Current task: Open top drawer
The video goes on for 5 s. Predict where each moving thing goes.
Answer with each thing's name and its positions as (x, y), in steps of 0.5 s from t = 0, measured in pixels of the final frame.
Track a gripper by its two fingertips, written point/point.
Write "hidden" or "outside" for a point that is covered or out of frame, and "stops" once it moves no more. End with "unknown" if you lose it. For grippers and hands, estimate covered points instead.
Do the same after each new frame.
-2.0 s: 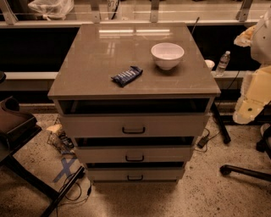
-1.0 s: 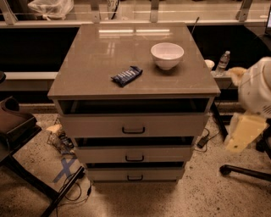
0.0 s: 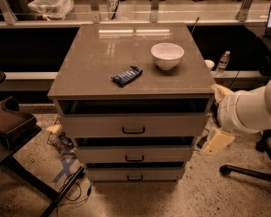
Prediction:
grey drawer with black handle: (134, 118) (134, 118) (134, 118) (134, 118) (134, 118) (134, 120) (134, 125) (134, 127) (134, 128) stops
white gripper with yellow fingers: (212, 86)/(204, 153) (198, 94)/(192, 155) (188, 100)/(184, 156) (180, 104)/(179, 156) (171, 110)/(173, 152) (171, 114)/(171, 140) (171, 122)/(172, 134) (174, 127)/(175, 139) (175, 129)/(176, 141) (175, 129)/(176, 141) (176, 132)/(177, 144)

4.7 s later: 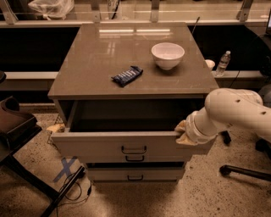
grey drawer with black handle: (134, 128) (134, 130) (134, 132) (134, 133) (134, 133) (134, 137) stops
white gripper with yellow fingers: (175, 129)/(177, 142) (176, 133)/(178, 146) (177, 137)/(178, 150) (178, 140)/(179, 153) (178, 140)/(179, 153) (180, 148)/(182, 161) (181, 151)/(183, 164) (181, 150)/(183, 164) (180, 146)/(186, 171) (180, 139)/(190, 177) (179, 133)/(191, 176)

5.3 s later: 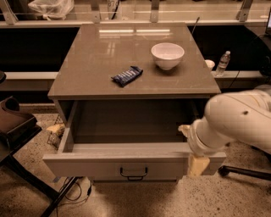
grey drawer with black handle: (134, 139) (134, 139) (134, 139) (134, 139) (134, 139) (134, 139) (134, 142) (134, 146) (134, 146) (134, 148) (134, 153)
white gripper with yellow fingers: (179, 128)/(192, 176) (179, 122)/(185, 141) (181, 122)/(183, 127) (175, 128)/(177, 133) (169, 134)/(172, 138) (167, 142)/(169, 146) (172, 153)/(174, 157) (172, 154)/(174, 159) (172, 155)/(174, 159) (171, 149)/(177, 164) (170, 130)/(185, 178)

